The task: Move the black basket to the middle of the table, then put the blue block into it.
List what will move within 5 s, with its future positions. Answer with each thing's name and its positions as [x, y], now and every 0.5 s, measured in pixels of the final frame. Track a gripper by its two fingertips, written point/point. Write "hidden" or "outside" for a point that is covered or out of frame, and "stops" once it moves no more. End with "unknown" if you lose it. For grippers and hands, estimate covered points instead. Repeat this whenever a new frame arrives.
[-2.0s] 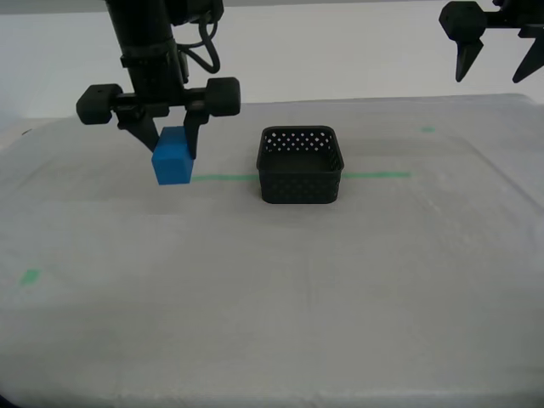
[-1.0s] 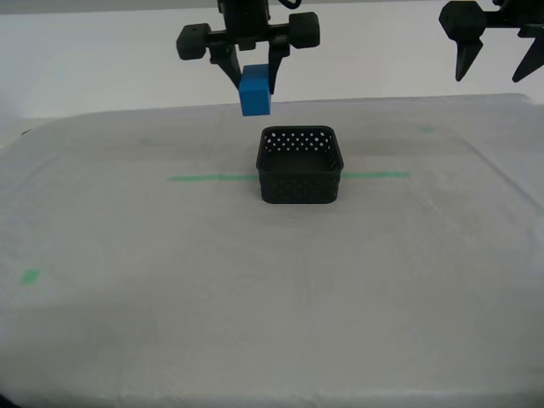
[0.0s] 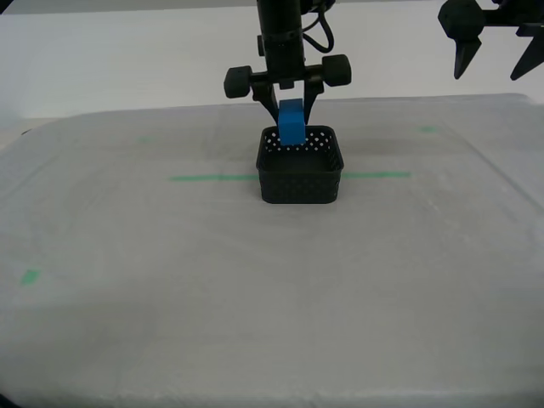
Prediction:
blue block: [292, 122] [297, 128] [301, 130] [303, 146] [306, 167] stops
left gripper: [280, 127]/[306, 126] [285, 132]/[312, 131] [288, 133]/[315, 133] [282, 133]/[321, 133] [275, 133]/[327, 133] [268, 119]/[322, 119] [247, 106]/[302, 106] [216, 94]/[272, 93] [184, 82]/[243, 80] [160, 87]/[217, 84] [142, 95]/[197, 91]

